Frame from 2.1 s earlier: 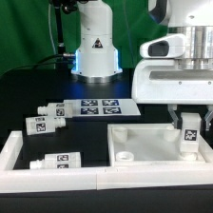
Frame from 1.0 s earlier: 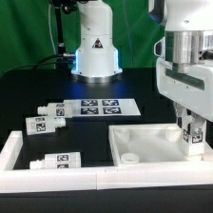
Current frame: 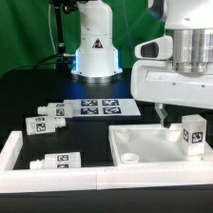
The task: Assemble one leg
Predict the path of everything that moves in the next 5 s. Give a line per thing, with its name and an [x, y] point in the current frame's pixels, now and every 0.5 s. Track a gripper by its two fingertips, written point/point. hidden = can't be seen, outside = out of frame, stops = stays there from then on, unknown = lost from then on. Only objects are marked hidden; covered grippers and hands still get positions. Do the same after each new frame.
gripper: [170, 127]/[209, 132] [178, 132]/outside [177, 132]/outside [184, 131]/outside [190, 130]/[208, 132] [192, 129]/[204, 134] [190, 130]/[200, 135] [174, 131]/[210, 136] [180, 132]/outside [189, 131]/[206, 132] [188, 131]/[202, 134]

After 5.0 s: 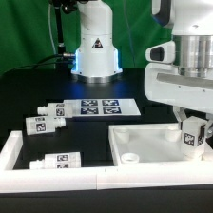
gripper: [188, 131]/[202, 134] [187, 130]/[198, 136] [176, 130]/[211, 136] [175, 133]/[211, 133] [180, 137]/[201, 136] [183, 136]/[200, 138] [187, 134]/[197, 140] [187, 132]/[200, 138] [177, 132]/outside [177, 137]/outside [187, 136]/[204, 137]

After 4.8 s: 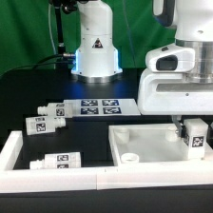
gripper: [184, 136]/[207, 136] [186, 134]/[202, 138] [185, 134]/[193, 140] [176, 129]/[205, 140] [180, 130]/outside [183, 134]/outside [182, 134]/[211, 133] [187, 132]/[205, 135] [182, 131]/[193, 137] [184, 130]/[191, 137] [189, 129]/[188, 136]

